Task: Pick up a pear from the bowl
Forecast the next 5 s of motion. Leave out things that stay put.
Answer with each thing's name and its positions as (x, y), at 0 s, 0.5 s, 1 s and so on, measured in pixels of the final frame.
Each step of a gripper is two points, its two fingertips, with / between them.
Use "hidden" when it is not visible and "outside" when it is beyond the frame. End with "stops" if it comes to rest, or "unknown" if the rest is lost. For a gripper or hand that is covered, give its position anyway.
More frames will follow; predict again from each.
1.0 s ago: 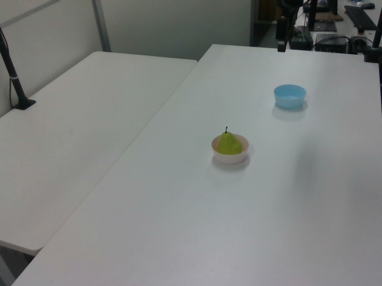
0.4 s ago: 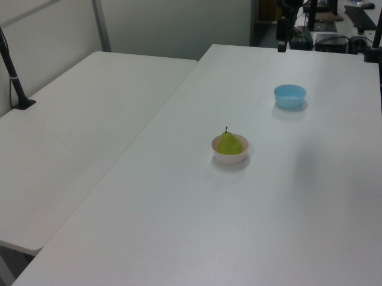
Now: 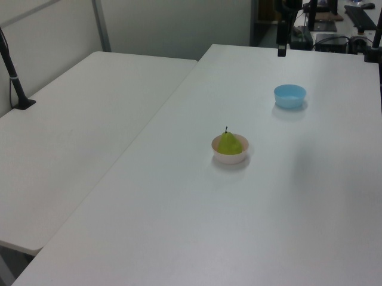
green pear: (229, 145) (229, 145) (229, 145) (229, 145) (229, 145) (229, 145) (229, 145) (229, 145) (231, 124) (235, 105) (243, 92)
gripper: (286, 44)/(282, 57) (269, 69)/(268, 82) (256, 93)/(256, 107) (246, 113)/(242, 128) (238, 131)/(234, 146) (235, 136)/(231, 150) (232, 140)/(228, 154) (231, 143)/(228, 154) (234, 123)/(230, 133) (238, 103)/(233, 112) (247, 89)/(243, 98)

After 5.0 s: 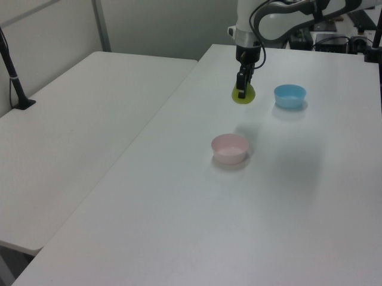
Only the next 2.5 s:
green pear: (244, 92) (239, 99) (236, 109) stops
gripper: (247, 89)/(242, 98) (242, 97)/(237, 106) (240, 106)/(235, 114) (239, 101)/(233, 112) (253, 74)/(247, 86) (280, 45)/(274, 57)

